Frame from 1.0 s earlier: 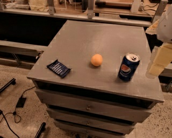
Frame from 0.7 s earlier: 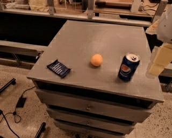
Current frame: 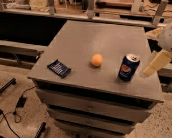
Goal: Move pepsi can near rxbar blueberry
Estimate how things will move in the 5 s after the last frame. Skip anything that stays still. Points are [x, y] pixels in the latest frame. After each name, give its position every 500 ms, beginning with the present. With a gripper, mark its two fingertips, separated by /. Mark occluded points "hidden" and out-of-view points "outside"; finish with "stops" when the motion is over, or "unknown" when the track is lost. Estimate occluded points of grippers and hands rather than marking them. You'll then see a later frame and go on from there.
blue Pepsi can: [129, 67] [129, 67] [129, 67] [128, 68] [128, 65] [123, 57] [111, 43] [98, 34] [83, 32] [77, 35] [70, 43]
robot gripper with cream fingers: [142, 75]/[144, 35] [139, 77]/[140, 40] [135, 80]/[131, 45] [128, 72]/[128, 52] [127, 66]/[127, 51] [123, 58]/[124, 43] [110, 44]/[112, 28] [96, 33]/[98, 18] [78, 30]/[81, 17] [71, 34]/[74, 21] [64, 44]/[69, 32]

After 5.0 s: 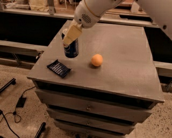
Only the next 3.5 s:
blue Pepsi can: [70, 43] [71, 47] [70, 51] [70, 50] [70, 51] [69, 53] stops
robot gripper with cream fingers: [64, 44]/[69, 32] [66, 48]/[69, 36] [64, 51]/[68, 39] [65, 51]/[69, 39] [63, 54]/[71, 33] [65, 56]/[75, 26] [73, 52]/[81, 21] [79, 50]/[85, 18]

